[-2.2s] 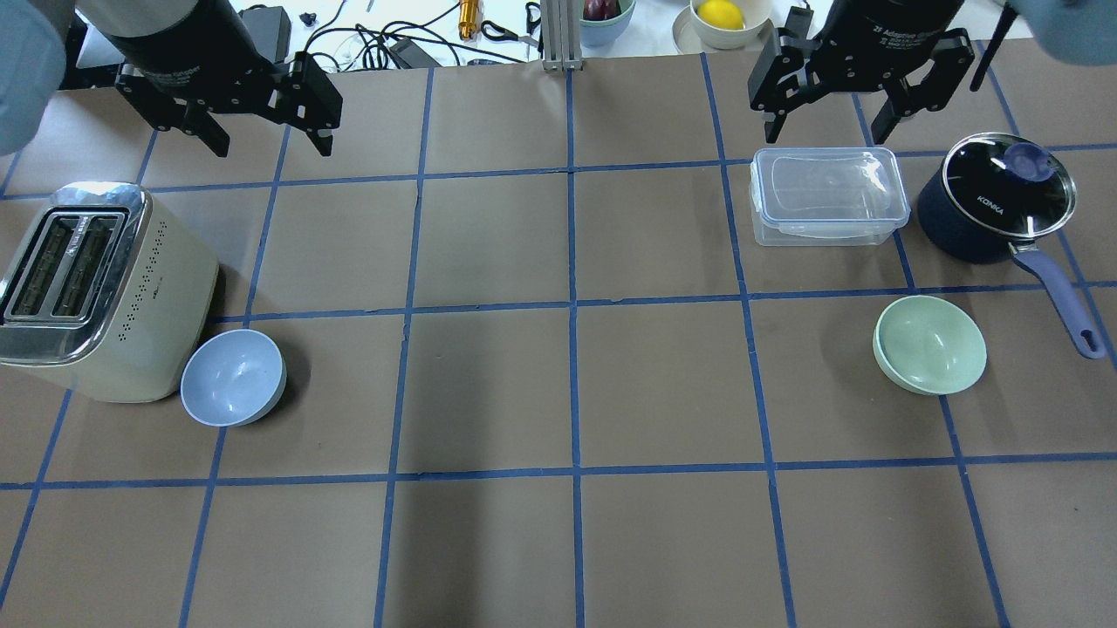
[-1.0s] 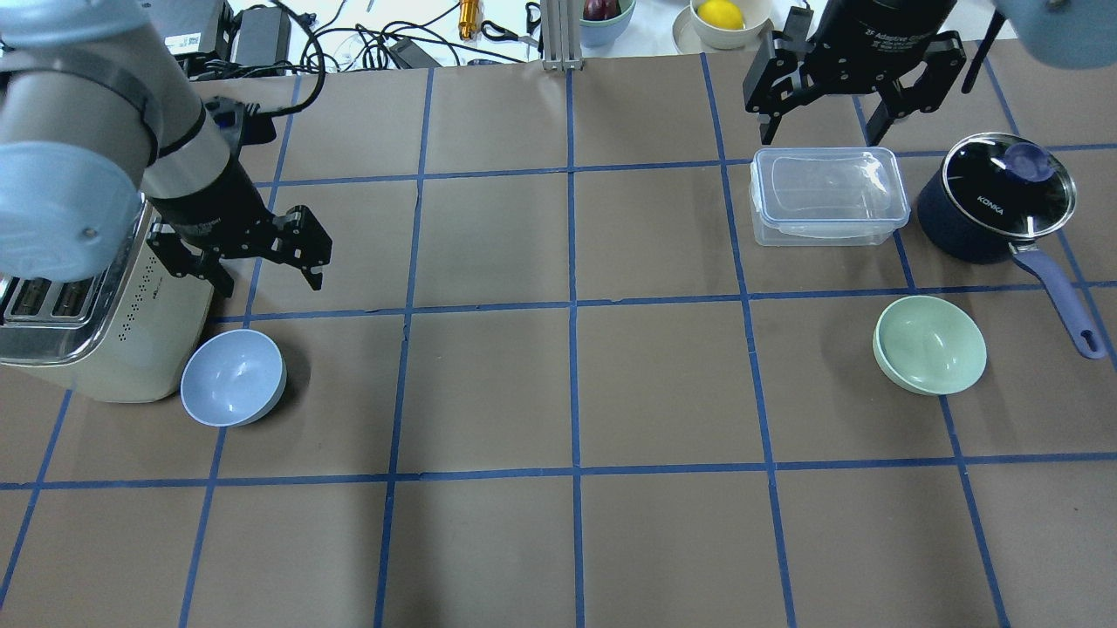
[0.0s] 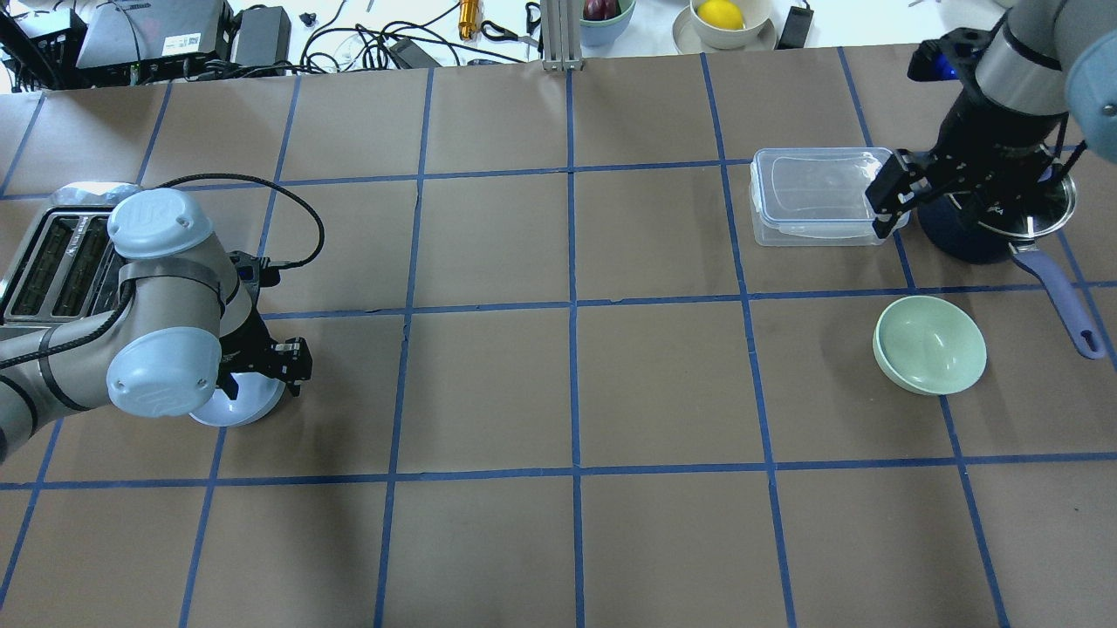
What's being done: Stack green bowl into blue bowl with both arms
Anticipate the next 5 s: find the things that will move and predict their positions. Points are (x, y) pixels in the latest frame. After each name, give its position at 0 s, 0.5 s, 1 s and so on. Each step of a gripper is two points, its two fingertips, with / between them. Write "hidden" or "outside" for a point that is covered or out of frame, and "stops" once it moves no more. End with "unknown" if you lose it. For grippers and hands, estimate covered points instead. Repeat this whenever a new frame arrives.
blue bowl: (234, 379) (233, 380) (278, 358) (431, 321) (541, 319) (561, 317) (569, 312) stops
green bowl: (929, 345) (929, 345) (929, 345) (929, 345) (928, 343) (924, 325) (884, 297) (766, 265) (660, 263) (590, 276) (581, 293)
robot's left gripper: (236, 390)/(298, 386) (279, 387)/(291, 386) (313, 345)/(316, 345) (478, 306)/(481, 306) (589, 301)/(592, 300) (601, 307)/(611, 305) (558, 254)/(610, 239) (374, 223)/(445, 213) (255, 188)/(344, 184) (247, 177)/(337, 175) (244, 179)/(335, 177)
robot's right gripper: (882, 232)/(961, 225) (944, 284)/(1015, 279) (948, 308)/(1015, 303) (954, 322)/(1013, 322) (963, 337)/(978, 337) (971, 330)/(974, 330) (941, 303)/(944, 303) (811, 271)/(814, 272) (695, 276)/(699, 277) (636, 290)/(639, 290) (631, 301)/(634, 301)

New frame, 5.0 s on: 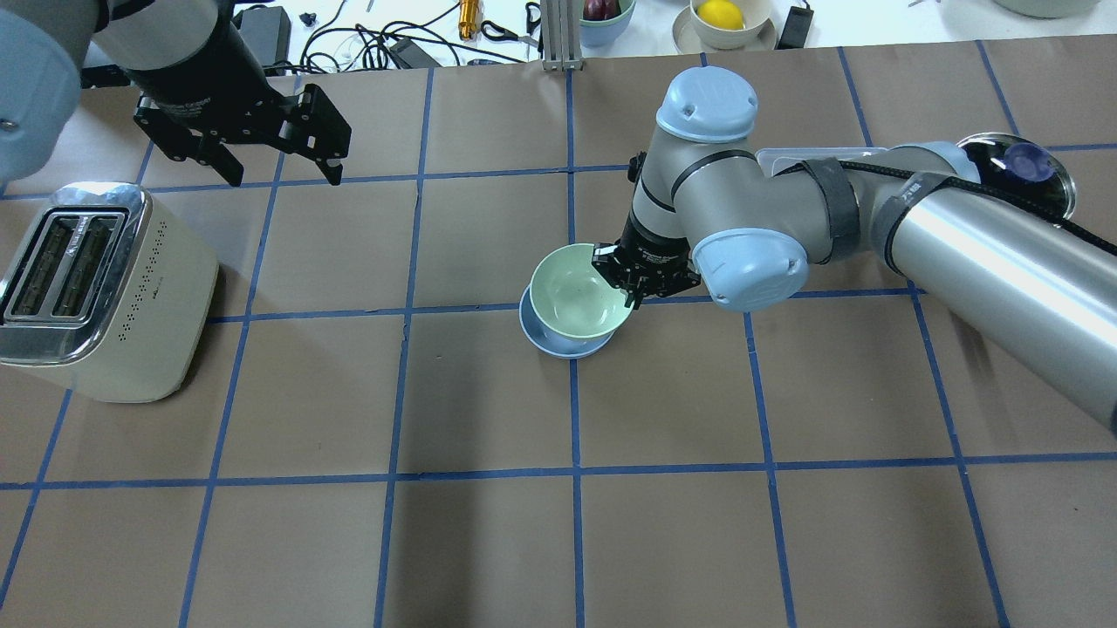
robot's right gripper: (631, 301)/(634, 301) (624, 304)/(627, 305) (617, 306)/(620, 307) (603, 288)/(650, 297) (632, 229)/(708, 239) (627, 179)/(716, 184) (661, 210)/(754, 207) (707, 214)/(801, 213) (750, 182)/(846, 180) (755, 176)/(853, 173) (757, 178)/(856, 175)

